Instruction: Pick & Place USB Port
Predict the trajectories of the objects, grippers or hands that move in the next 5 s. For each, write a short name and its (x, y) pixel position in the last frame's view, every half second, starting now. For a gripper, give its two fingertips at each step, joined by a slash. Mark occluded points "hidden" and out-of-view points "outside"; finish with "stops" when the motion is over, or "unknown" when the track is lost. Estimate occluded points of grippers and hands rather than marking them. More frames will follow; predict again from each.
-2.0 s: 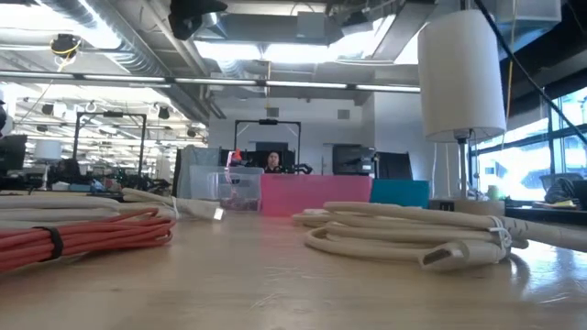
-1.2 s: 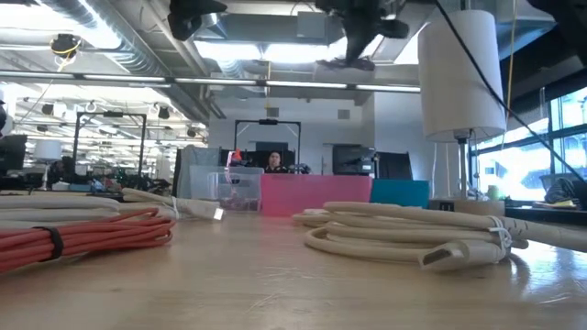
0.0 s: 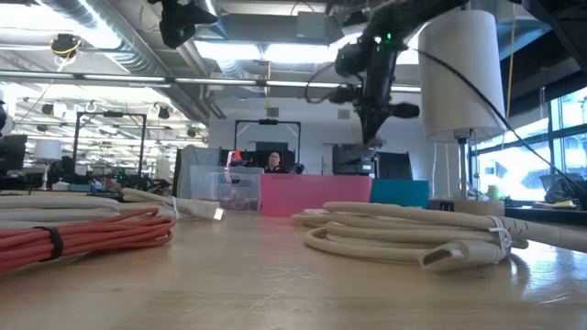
small gray cable bundle: (365, 147) (374, 171) hidden hidden hidden hidden hidden hidden hidden hidden hidden
robot's left gripper: (216, 19)/outside (215, 20)/outside (213, 23)/outside (213, 22)/outside (213, 23)/outside (213, 23)/outside (155, 64)/(162, 30) (213, 52)/outside (148, 34)/outside (17, 129)/(84, 79) outside/(41, 153)
robot's right gripper: (367, 143)/(367, 143) (374, 172)/(374, 172) (377, 191)/(377, 191) (383, 205)/(383, 205) (370, 196)/(380, 198) (355, 133)/(368, 140) outside/(369, 23) outside outside/(389, 5) outside/(391, 8) outside/(391, 8)

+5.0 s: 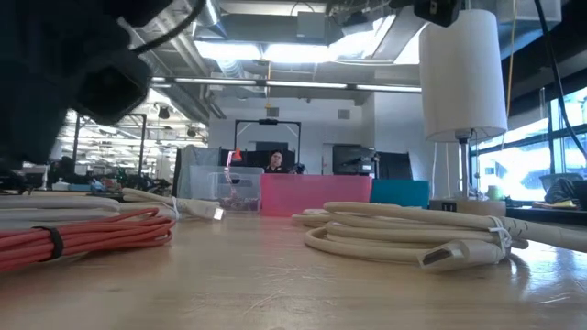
red cable bundle: (75, 239) (77, 239) (141, 198) (295, 27) hidden hidden hidden hidden hidden hidden (371, 95)
robot's left gripper: outside/(41, 153) (10, 293)/(72, 257) (112, 247)/(116, 243) outside outside outside outside outside outside outside outside
robot's right gripper: outside/(391, 8) outside/(391, 9) outside/(398, 1) outside outside outside outside outside outside (351, 12)/(354, 14) (365, 104)/(367, 104)

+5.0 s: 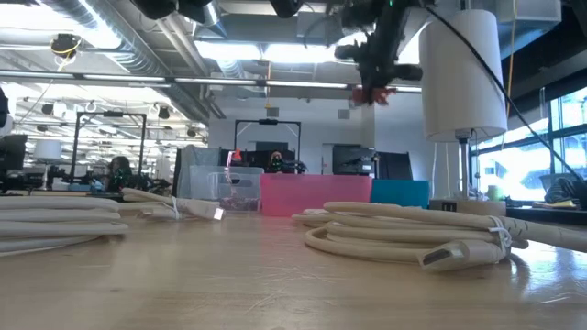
red cable bundle: (371, 95) (369, 135) (380, 164) (390, 181) hidden hidden hidden hidden hidden hidden hidden
coiled white cable: (341, 220) (341, 220) (341, 220) (341, 220) (341, 220) (341, 220) (341, 220) (341, 220) (341, 220) (342, 153) (343, 70)
coiled cream HDMI cable: (427, 234) (427, 234) (427, 234) (427, 234) (427, 234) (427, 234) (427, 234) (427, 234) (427, 234) (436, 239) (447, 245)
robot's right gripper: (365, 104)/(367, 104) (363, 144)/(366, 145) (370, 172)/(373, 173) (378, 190)/(381, 191) (360, 181)/(376, 188) (346, 153)/(360, 162) (333, 54)/(341, 73) (343, 25)/(353, 55) (317, 169)/(330, 177) (325, 231)/(331, 231) (346, 64)/(348, 68)

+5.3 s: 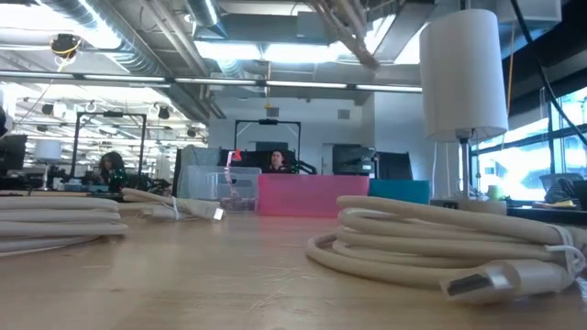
coiled white cable: (343, 20) (299, 48) (298, 144) hidden hidden hidden hidden hidden hidden hidden hidden
coiled white cable: (161, 206) (161, 206) (161, 206) (161, 206) (161, 206) (161, 206) (161, 206) (161, 206) (161, 206) (163, 207) (187, 166)
robot's left gripper: outside outside outside outside outside outside (161, 29)/outside (134, 97)/(113, 78) (149, 156)/(125, 150) (138, 224)/(121, 226) (129, 202)/(128, 202)
robot's right gripper: outside (278, 30)/(279, 33) (274, 144)/(276, 146) (286, 190)/(288, 191) (285, 187)/(292, 191) (274, 159)/(287, 168) (269, 16)/(276, 37) outside outside outside outside

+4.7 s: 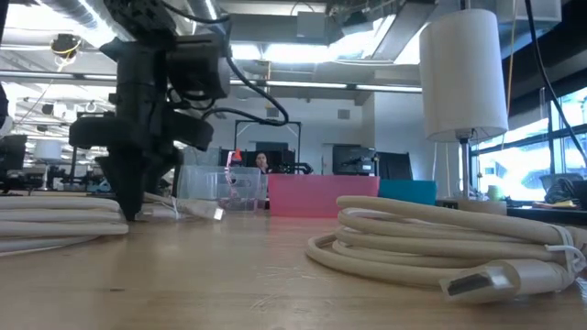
coiled white cable: (163, 207) (203, 138) (242, 69) (279, 30) (304, 108) (308, 159) hidden hidden hidden hidden hidden
robot's left gripper: (135, 226)/(125, 228) (127, 169)/(126, 168) outside (296, 3)/(296, 2) (316, 107)/(316, 106) (308, 168)/(308, 168) (316, 195)/(316, 195) (314, 198)/(315, 196) (293, 163)/(296, 158) (214, 36)/(207, 7) (101, 98)/(81, 75)

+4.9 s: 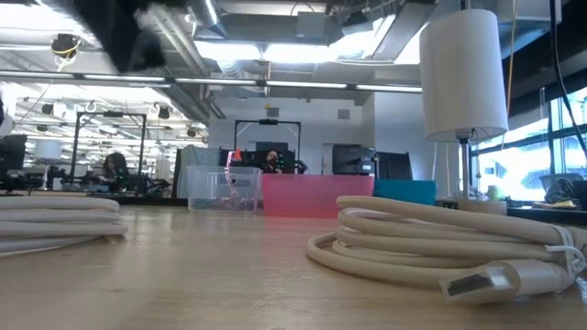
coiled white cable: (50, 224) (50, 224) (50, 224) (53, 220) (89, 142) (289, 47) (324, 61) (318, 103) (312, 146) hidden hidden
robot's left gripper: (125, 68)/(107, 39) (68, 168)/(42, 154) (63, 199)/(38, 185) (35, 226)/(15, 220) (109, 131)/(108, 130) (300, 22)/(300, 22) (294, 87)/(295, 86) (307, 133)/(308, 132) (303, 133)/(303, 133) (298, 156)/(298, 156) (310, 176)/(310, 176)

